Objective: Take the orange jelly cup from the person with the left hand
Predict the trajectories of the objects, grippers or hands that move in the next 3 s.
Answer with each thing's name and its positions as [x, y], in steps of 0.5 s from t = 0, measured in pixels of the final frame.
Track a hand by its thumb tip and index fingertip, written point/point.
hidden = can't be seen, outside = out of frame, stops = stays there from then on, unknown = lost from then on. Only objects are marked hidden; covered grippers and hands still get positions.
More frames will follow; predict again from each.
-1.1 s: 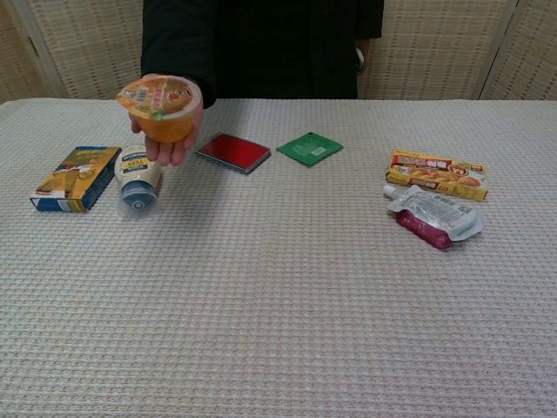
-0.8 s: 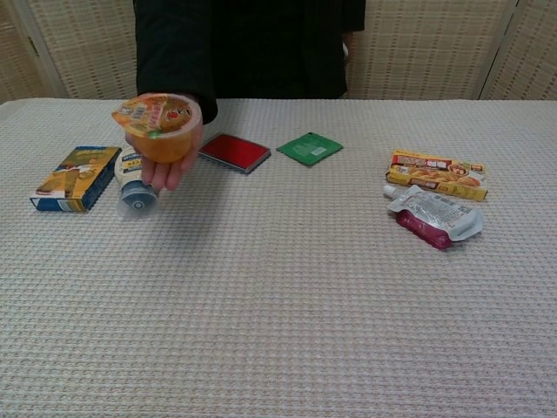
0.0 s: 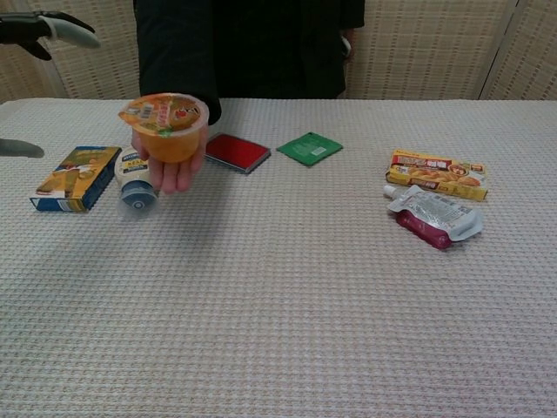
orange jelly cup: [167, 126] [168, 123] [168, 123] [161, 115] [146, 128] [132, 208] [138, 250]
robot hand: [44, 153]/[99, 44] [136, 152]/[204, 65] [153, 161]/[211, 100] [157, 152]/[203, 95] [144, 170]/[195, 108] [124, 249]/[186, 191] [120, 282]/[185, 221]
human hand: [138, 153]/[156, 189] [139, 150]/[159, 185] [139, 150]/[162, 185] [144, 152]/[166, 186] [152, 146]/[178, 178] [158, 138]/[181, 170] [167, 141]/[186, 169]

